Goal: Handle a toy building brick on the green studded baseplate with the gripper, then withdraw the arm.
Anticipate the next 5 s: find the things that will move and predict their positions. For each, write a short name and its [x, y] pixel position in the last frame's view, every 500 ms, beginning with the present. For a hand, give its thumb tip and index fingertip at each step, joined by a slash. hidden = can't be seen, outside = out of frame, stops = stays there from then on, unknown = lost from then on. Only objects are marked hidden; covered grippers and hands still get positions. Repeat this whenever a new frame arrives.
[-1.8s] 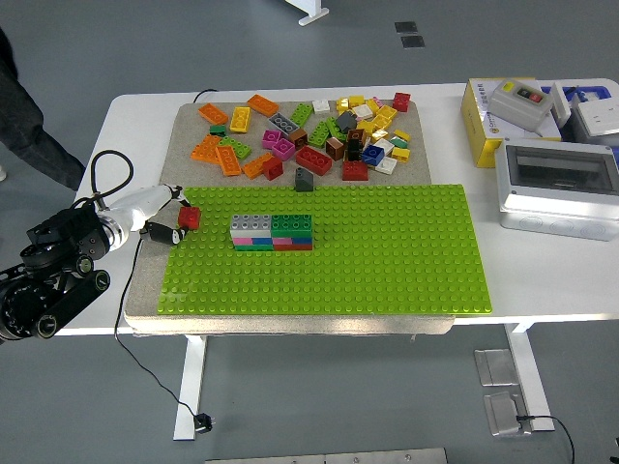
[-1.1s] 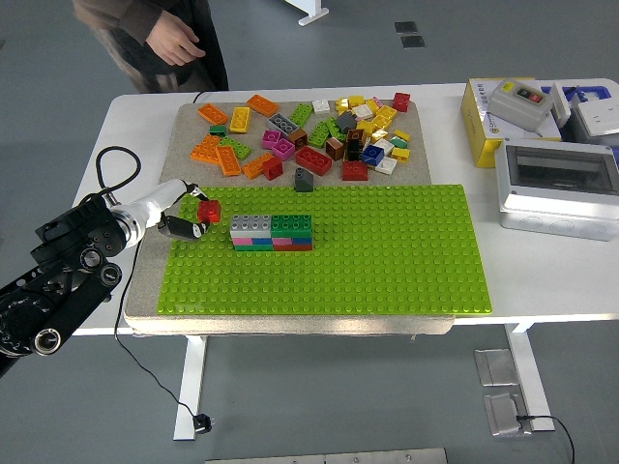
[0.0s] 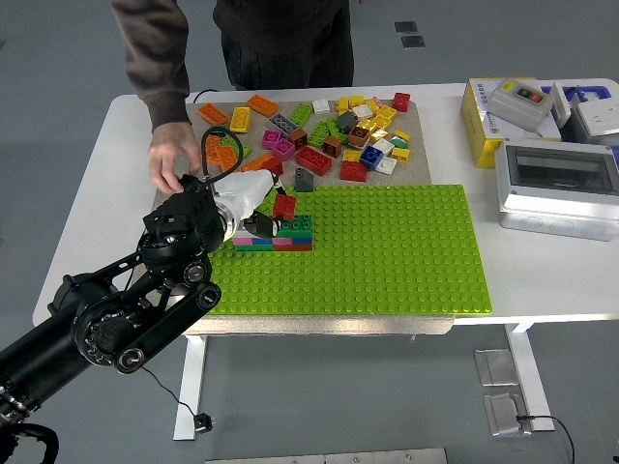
red square brick: [284, 207] [293, 218] [291, 216] [292, 215] [296, 216] stops
brown square brick: [359, 136] [359, 136] [359, 136] [358, 136] [320, 124] [215, 157] [200, 190] [203, 195] stops
white robot hand: [280, 222]/[285, 194] [288, 232]/[293, 204] [287, 231]/[290, 203] [289, 230]/[291, 202] [292, 231]/[294, 204] stops
human hand on the left: [194, 173]/[181, 190] [195, 207]/[183, 222] [196, 199]/[181, 215] [296, 147]/[290, 169] [322, 108]/[320, 131] [226, 144]/[221, 172] [204, 181]/[202, 193] [206, 185]/[204, 196] [184, 144]/[172, 158] outside [240, 10]/[232, 19]
human hand on the right: outside [352, 7]/[350, 13] [348, 5]/[346, 11] [346, 4]/[344, 9] [346, 2]/[344, 8] [346, 4]/[343, 10] [349, 4]/[346, 10] [353, 4]/[350, 10] [363, 7]/[360, 14] [376, 16]/[379, 17] outside

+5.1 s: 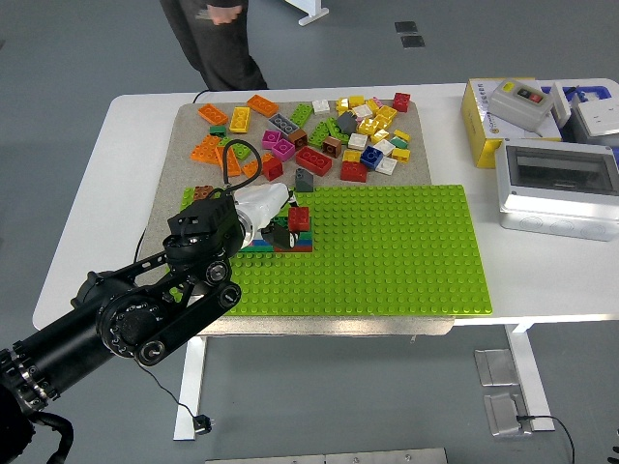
white robot hand: [296, 234]/[298, 206] [297, 235]/[298, 207] [297, 233]/[298, 203] [298, 234]/[298, 204] [298, 234]/[298, 205] [298, 235]/[297, 205] [298, 237]/[297, 206] [296, 239]/[297, 206] [294, 231]/[296, 198] [290, 195]/[284, 163] [301, 180]/[291, 153]
human hand on the left: [240, 10]/[232, 19] [68, 33]/[66, 43] outside outside outside outside outside outside outside outside outside

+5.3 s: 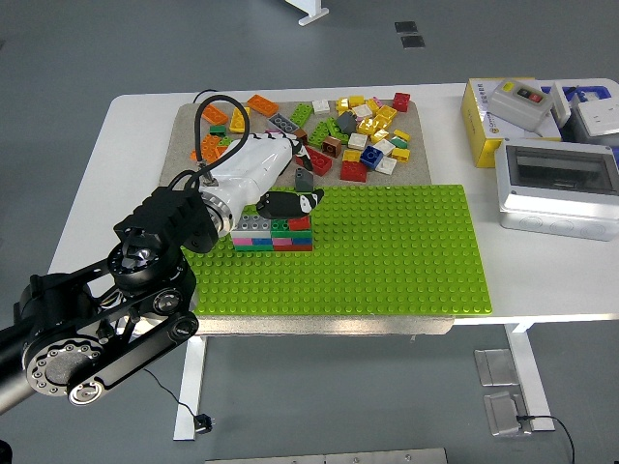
white robot hand: [322, 191]/[310, 168] [313, 204]/[299, 187] [312, 217]/[298, 200] [313, 223]/[299, 207] [314, 228]/[299, 211] [313, 229]/[299, 213] [315, 231]/[301, 215] [315, 233]/[303, 217] [313, 227]/[300, 211] [302, 202]/[288, 188] [235, 173]/[225, 152]

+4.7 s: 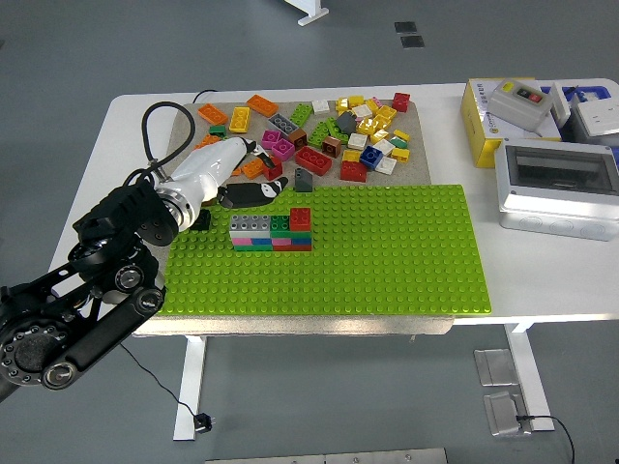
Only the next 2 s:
white robot hand: [286, 180]/[273, 165] [200, 168]/[193, 143] [204, 212]/[208, 181] [193, 200]/[194, 168] [187, 192]/[186, 160]

